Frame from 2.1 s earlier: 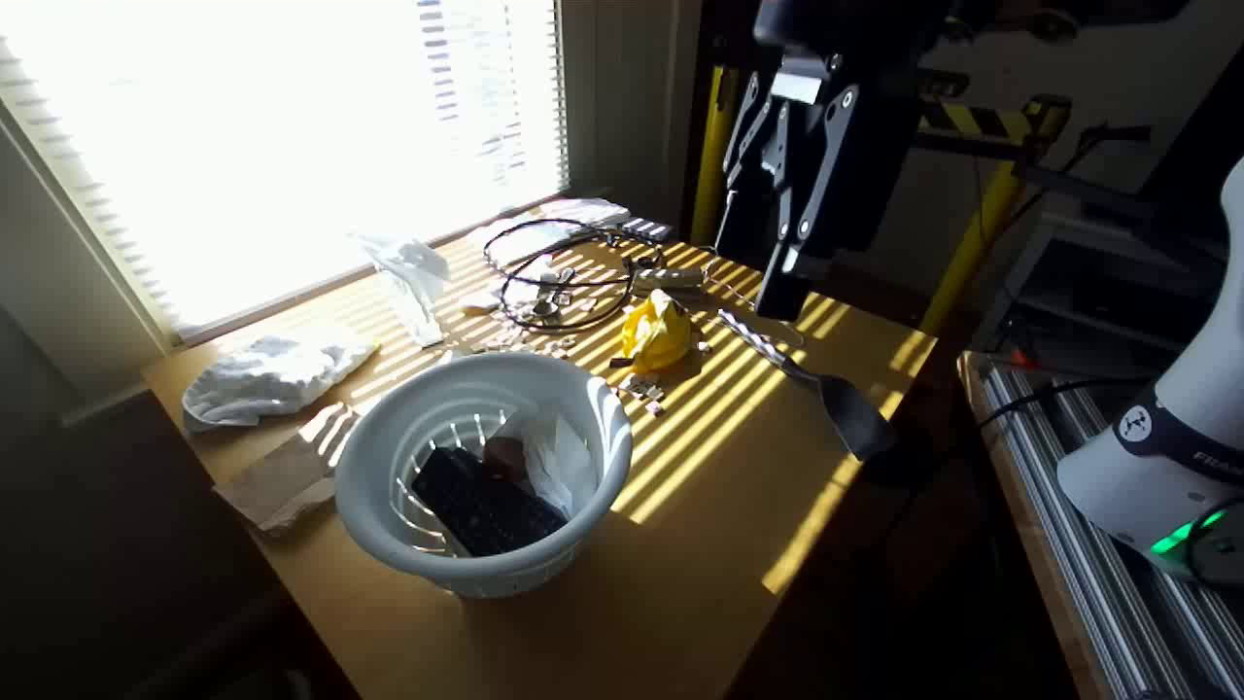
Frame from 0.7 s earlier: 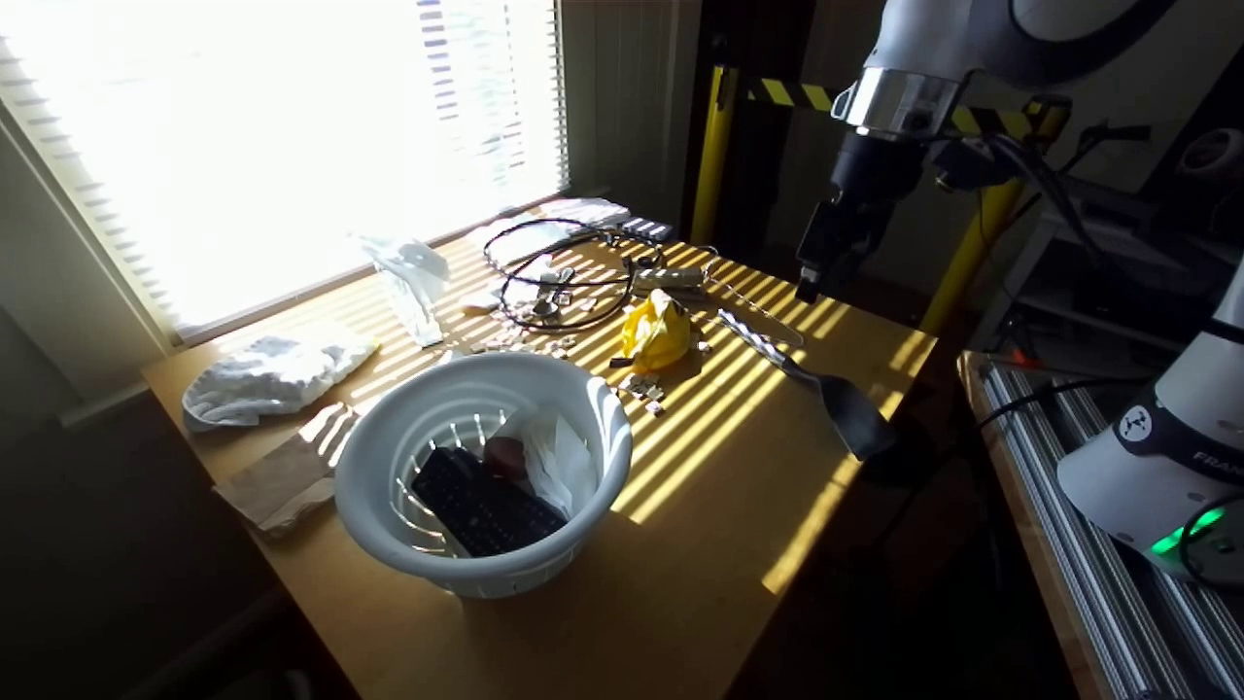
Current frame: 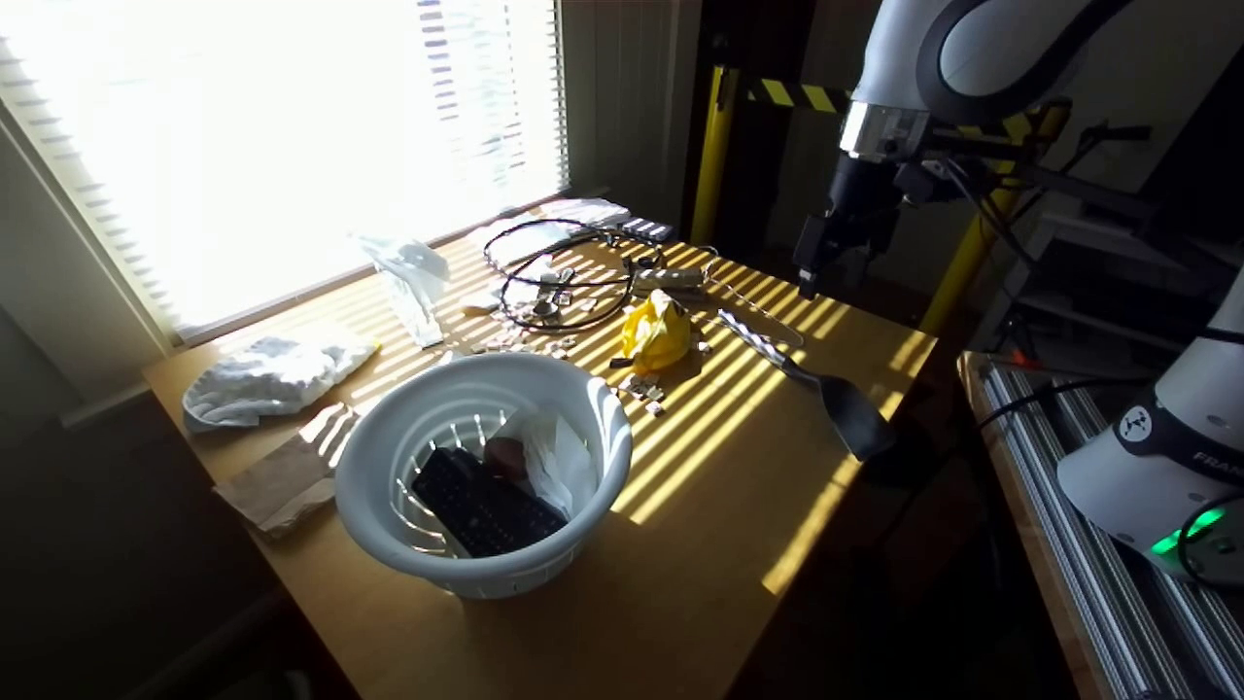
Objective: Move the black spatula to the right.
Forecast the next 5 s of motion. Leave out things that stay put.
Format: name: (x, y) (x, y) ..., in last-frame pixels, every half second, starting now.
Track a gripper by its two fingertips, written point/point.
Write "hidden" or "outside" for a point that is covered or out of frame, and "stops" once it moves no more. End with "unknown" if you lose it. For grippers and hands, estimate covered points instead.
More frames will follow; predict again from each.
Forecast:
black spatula: (814, 385) (814, 385) (814, 385) (814, 385) (814, 385) (812, 386) (809, 369) (806, 321) (791, 264) (788, 257) (739, 233)
gripper: (849, 283)/(806, 295) (824, 297)/(778, 309) (807, 304)/(762, 316) (802, 321)/(758, 336) (776, 345)/(748, 357) (760, 348)/(749, 352) (759, 335)/(748, 339) (759, 282)/(748, 283) (741, 231)/(729, 228) (741, 222)/(729, 219) (717, 177)/(705, 170)

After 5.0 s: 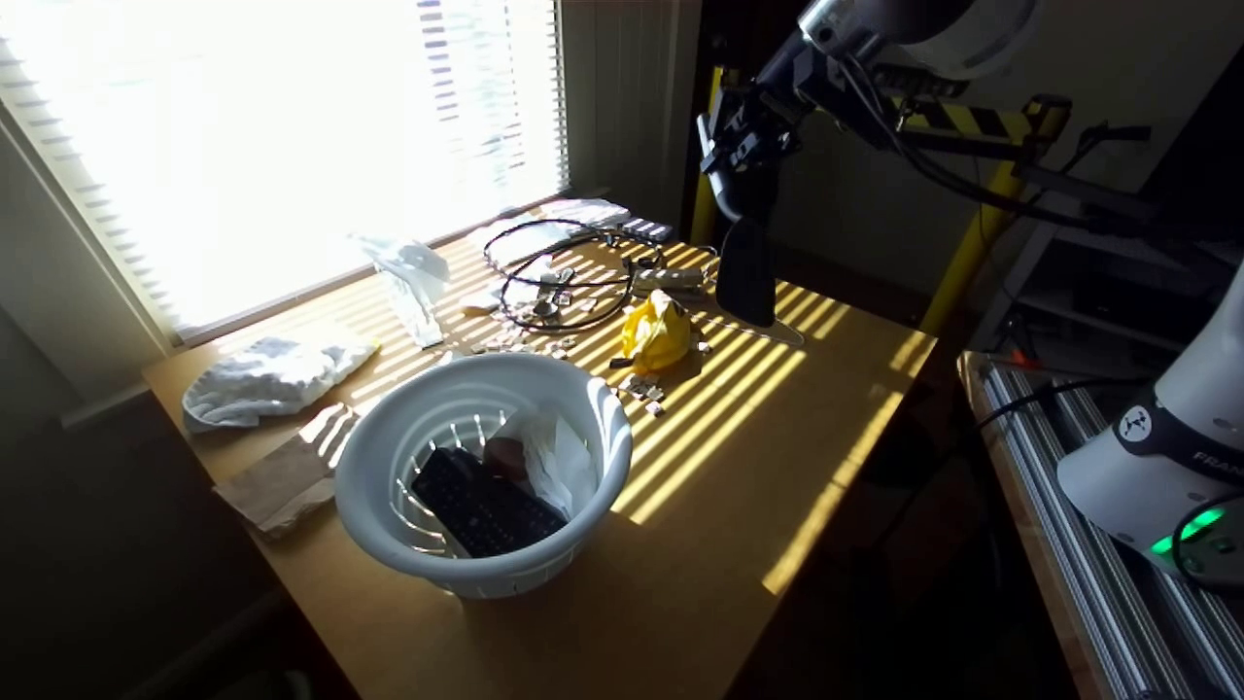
black spatula: (739, 233) (778, 216) (818, 168) (829, 166) (850, 177) (853, 182) (848, 179) (828, 157) (805, 128) (763, 119) (745, 119)
gripper: (717, 177)/(705, 170) (752, 177)/(740, 172) (830, 95)/(817, 92) (823, 102)/(807, 101) (868, 82)/(851, 83) (881, 66)/(864, 68) (883, 71)/(866, 72) (903, 42)/(885, 39) (863, 47)/(846, 46) (777, 86)/(763, 86) (742, 93)/(728, 92)

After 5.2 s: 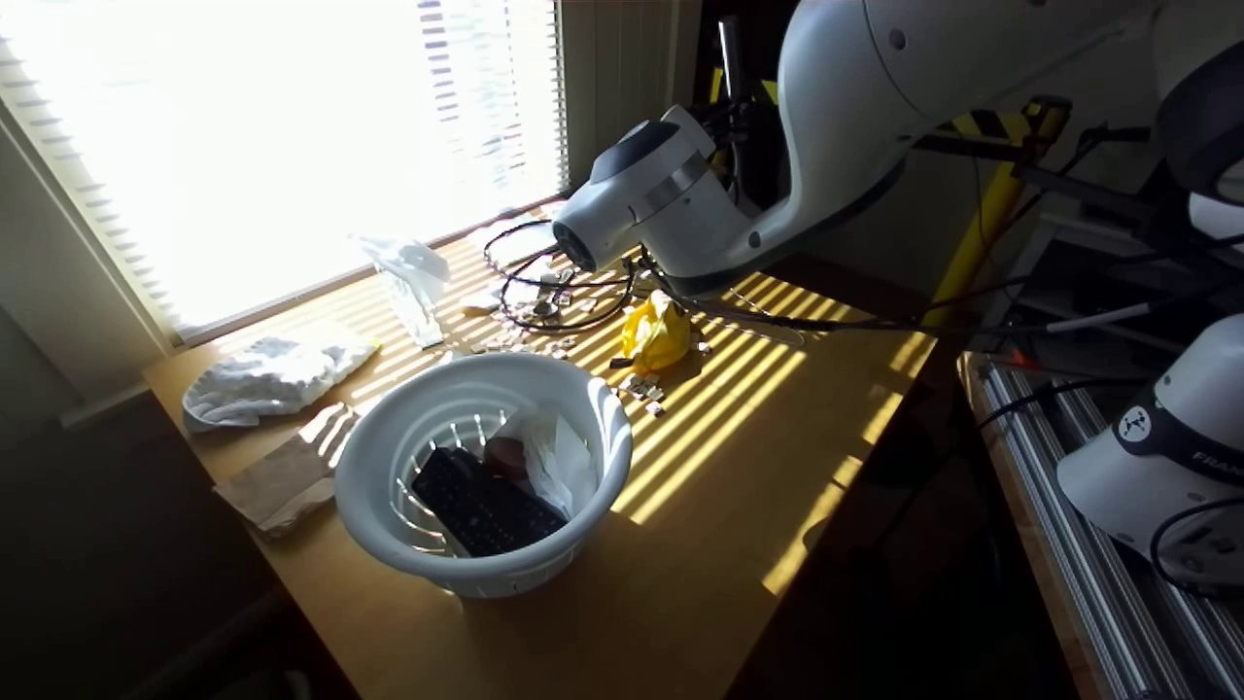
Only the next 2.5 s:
black spatula: (741, 121) (707, 178) (689, 212) (678, 231) hidden hidden
gripper: (745, 97)/(731, 96) (709, 167)/(695, 165) (698, 182)/(682, 181) (684, 182)/(664, 182) (687, 138)/(639, 135) (724, 53)/(659, 39)

